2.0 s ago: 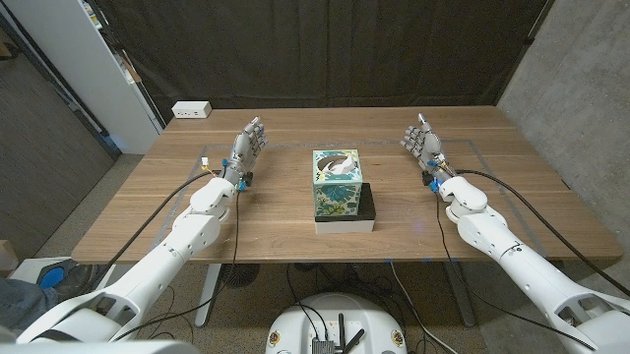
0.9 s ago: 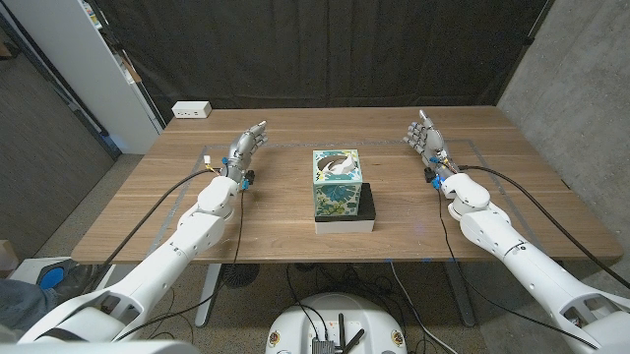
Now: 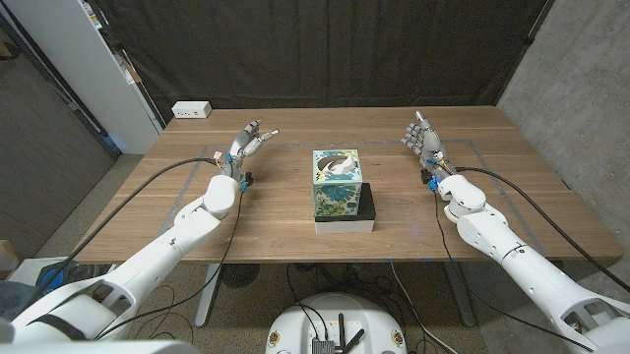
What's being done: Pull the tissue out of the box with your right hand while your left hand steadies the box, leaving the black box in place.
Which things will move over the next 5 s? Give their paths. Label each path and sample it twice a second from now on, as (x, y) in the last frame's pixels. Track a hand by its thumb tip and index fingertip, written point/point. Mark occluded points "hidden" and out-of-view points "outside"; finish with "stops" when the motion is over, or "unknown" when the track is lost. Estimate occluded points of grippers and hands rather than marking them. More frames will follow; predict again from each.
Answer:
left robot hand: (278, 131)/(259, 121) (282, 137)/(262, 123) (282, 141)/(261, 126) (279, 141)/(259, 126) (278, 144)/(258, 128) (277, 149)/(259, 132) (276, 155)/(258, 136) (276, 162)/(259, 141) (277, 171)/(262, 148) (280, 182)/(265, 156) (280, 190)/(266, 160)

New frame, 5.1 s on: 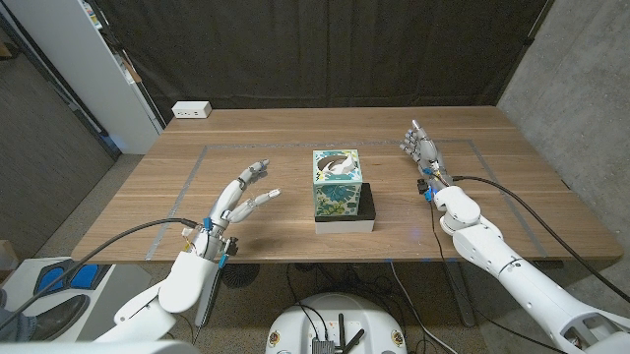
floral tissue box: (337, 183) (337, 183) (337, 183) (337, 183) (337, 183) (337, 183) (339, 184) (337, 184) (335, 181) (337, 177) (335, 169)
white tissue: (341, 166) (341, 166) (341, 166) (341, 166) (341, 166) (341, 166) (343, 167) (341, 167) (339, 163) (343, 159) (341, 151)
left robot hand: (280, 192)/(267, 161) (288, 196)/(276, 159) (299, 200)/(289, 158) (306, 197)/(299, 157) (313, 197)/(307, 155) (318, 197)/(315, 156) (325, 196)/(322, 157) (326, 193)/(323, 159) (324, 191)/(321, 157) (327, 186)/(322, 152) (325, 178)/(318, 145)
right robot hand: (413, 121)/(408, 131) (415, 123)/(410, 132) (416, 124)/(412, 133) (418, 126)/(414, 136) (420, 128)/(415, 138) (423, 130)/(417, 140) (427, 131)/(421, 141) stops

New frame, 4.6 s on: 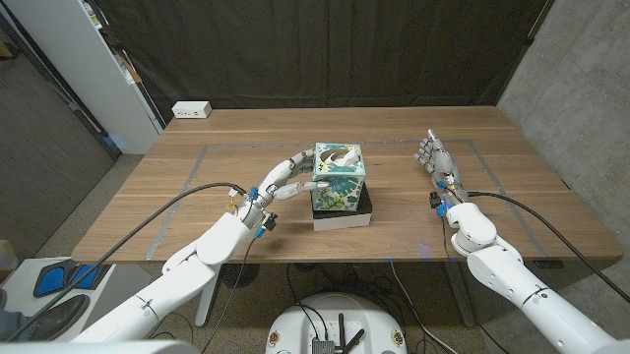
floral tissue box: (338, 176) (334, 167) (332, 160) (331, 156) (330, 154) (331, 153) (333, 152) stops
white tissue: (344, 158) (340, 149) (337, 140) (336, 135) (335, 132) (337, 132) (339, 131) (339, 132) stops
left robot hand: (328, 185)/(322, 151) (324, 177)/(318, 143) (321, 169)/(315, 135) (320, 164)/(313, 130) (319, 162)/(313, 129) (321, 160)/(314, 128) (323, 159)/(316, 127) stops
right robot hand: (430, 131)/(424, 141) (430, 128)/(424, 138) (429, 124)/(423, 135) (429, 122)/(422, 133) (430, 125)/(423, 135) (432, 132)/(424, 140) (434, 138)/(425, 145) (436, 143)/(427, 148) (436, 143)/(427, 148) (436, 137)/(426, 143) (440, 128)/(429, 134)

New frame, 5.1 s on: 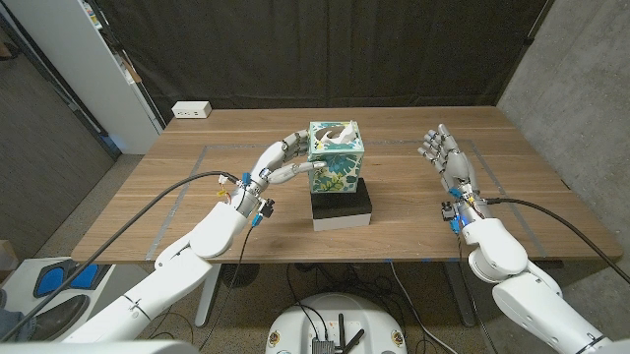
right robot hand: (441, 126)/(430, 132) (447, 111)/(434, 119) (452, 97)/(439, 106) (457, 83)/(443, 93) (457, 75)/(448, 84) (447, 80)/(448, 80) (433, 89)/(446, 78) (424, 93)/(445, 74) (418, 95)/(444, 71) (415, 98)/(441, 71) (410, 101)/(434, 72)

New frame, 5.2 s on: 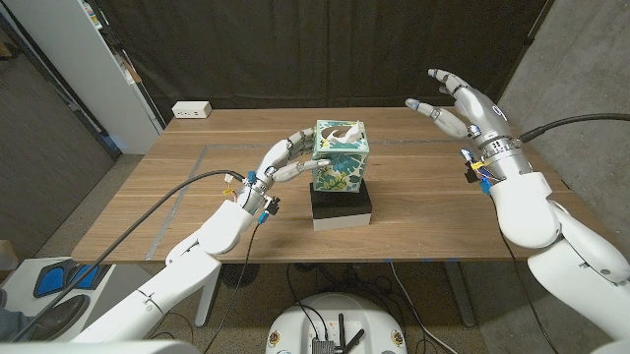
right robot hand: (408, 102)/(430, 72) (394, 103)/(414, 69) (380, 105)/(397, 68) (370, 108)/(382, 70) (364, 116)/(371, 77) (362, 123)/(362, 89) (361, 128)/(354, 100) (357, 131)/(348, 106) (355, 132)/(348, 112) (351, 130)/(348, 115) (350, 129)/(350, 119)

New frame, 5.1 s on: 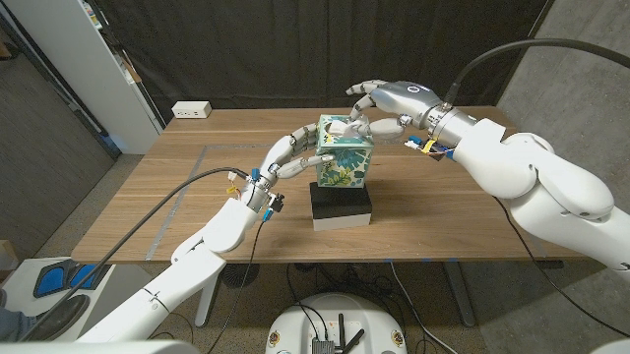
white tissue: (343, 128) (343, 127) (344, 125) (346, 122) (349, 118) (350, 114) (350, 107) (351, 101) (351, 95) (352, 89) (352, 85)
right robot hand: (349, 129)/(350, 120) (351, 126)/(352, 119) (355, 121)/(355, 114) (360, 115)/(358, 108) (366, 108)/(362, 100) (370, 100)/(367, 91) (373, 90)/(371, 80) (376, 80)/(375, 69) (379, 68)/(379, 57) (382, 57)/(383, 46) (384, 47)/(386, 37)

